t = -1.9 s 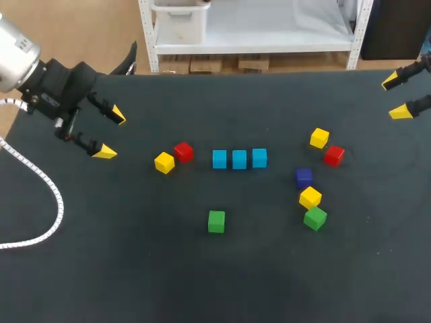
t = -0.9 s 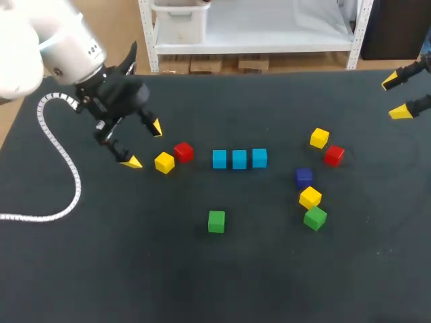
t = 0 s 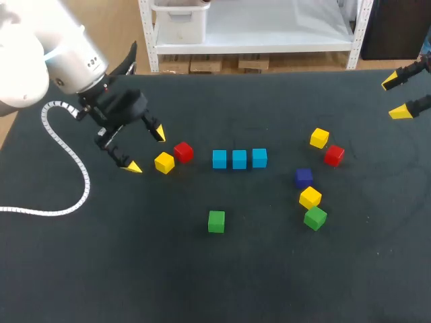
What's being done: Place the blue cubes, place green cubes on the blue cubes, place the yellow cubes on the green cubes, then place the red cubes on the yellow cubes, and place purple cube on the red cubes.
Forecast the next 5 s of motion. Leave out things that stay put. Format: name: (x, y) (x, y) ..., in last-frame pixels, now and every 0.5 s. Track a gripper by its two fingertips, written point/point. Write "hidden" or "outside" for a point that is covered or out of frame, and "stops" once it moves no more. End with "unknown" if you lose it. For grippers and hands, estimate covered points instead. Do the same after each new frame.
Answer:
green cube: (216, 222) (216, 222) (216, 222) (216, 222) (216, 222) (216, 222) (216, 222) (216, 222) (219, 218) (214, 190) (218, 173)
robot's left gripper: (162, 141)/(140, 170) (166, 144)/(143, 172) (168, 145)/(144, 172) (171, 142)/(147, 168) (179, 160)/(161, 188) (203, 192)/(195, 225) (214, 200)/(213, 237) (213, 209)/(212, 235) (215, 211)/(215, 223) (212, 182)/(210, 195) (213, 155)/(212, 166)

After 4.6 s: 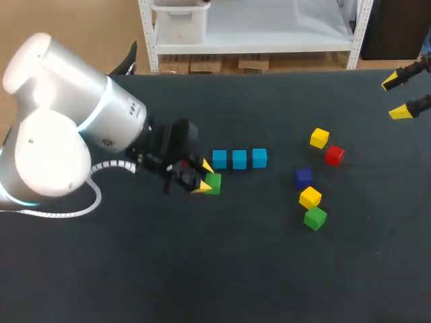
green cube: (213, 184) (220, 170) (226, 157) (230, 149) stops
robot's left gripper: (210, 176)/(208, 188) (215, 150)/(214, 162) (224, 141)/(222, 152) (228, 141)/(227, 151) stops

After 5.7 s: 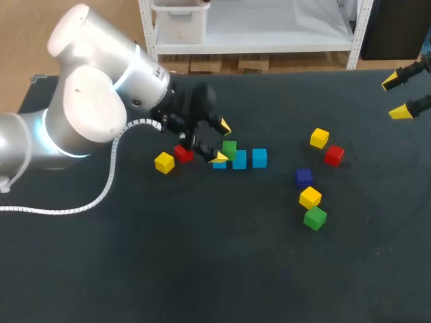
yellow cube: (310, 198) (310, 198) (310, 198) (310, 198) (310, 198) (310, 198) (310, 198) (310, 198) (308, 197) (298, 192) (296, 192)
robot's left gripper: (228, 133)/(225, 158) (202, 127)/(201, 158) (164, 132)/(157, 164) (143, 123)/(132, 153) stops
robot's right gripper: (391, 114)/(384, 88) (391, 114)/(384, 88) (391, 114)/(384, 88) (391, 114)/(384, 88) (391, 117)/(381, 89) (378, 164)/(351, 131) (362, 214)/(326, 184) (363, 224)/(327, 195) (355, 237)/(320, 208) (337, 229)/(304, 202) (334, 227)/(300, 200)

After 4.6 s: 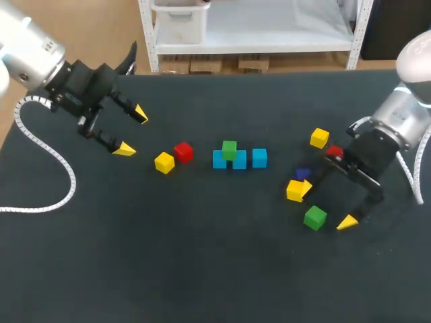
green cube: (315, 218) (315, 218) (315, 217) (321, 187) (300, 160) (275, 147) (258, 147) (252, 148) stops
robot's right gripper: (335, 228)/(302, 200) (332, 227)/(301, 202) (321, 219)/(309, 210) (326, 190)/(316, 180) (307, 158)/(303, 147) (278, 150)/(277, 139) (258, 150)/(257, 139) (254, 152)/(253, 141) stops

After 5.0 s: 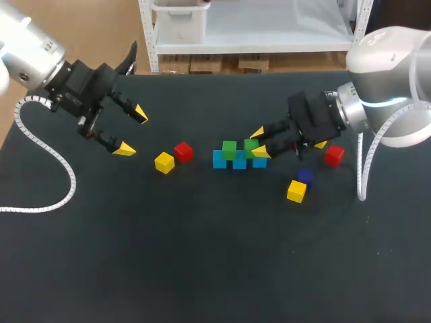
robot's right gripper: (254, 152)/(253, 141) (253, 152)/(252, 142) (253, 151)/(251, 140) (259, 159)/(255, 131) (306, 150)/(304, 121) (314, 140)/(325, 113) (312, 136)/(324, 111) (314, 145)/(327, 122) (319, 148)/(333, 126) (319, 149)/(332, 129) (320, 144)/(325, 137)

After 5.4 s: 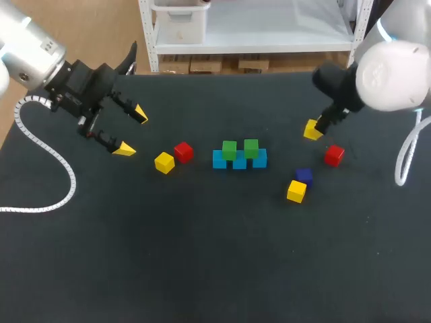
yellow cube: (312, 130) (285, 131) (259, 133) (247, 138) (243, 140) stops
robot's right gripper: (314, 135)/(318, 127) (292, 130)/(294, 121) (260, 140)/(260, 130) (249, 146)/(249, 136) (246, 146)/(246, 136) (245, 146)/(245, 135) (244, 146)/(244, 136) (244, 146)/(244, 136) (244, 147)/(244, 135) (244, 156)/(244, 130) (285, 146)/(289, 122)

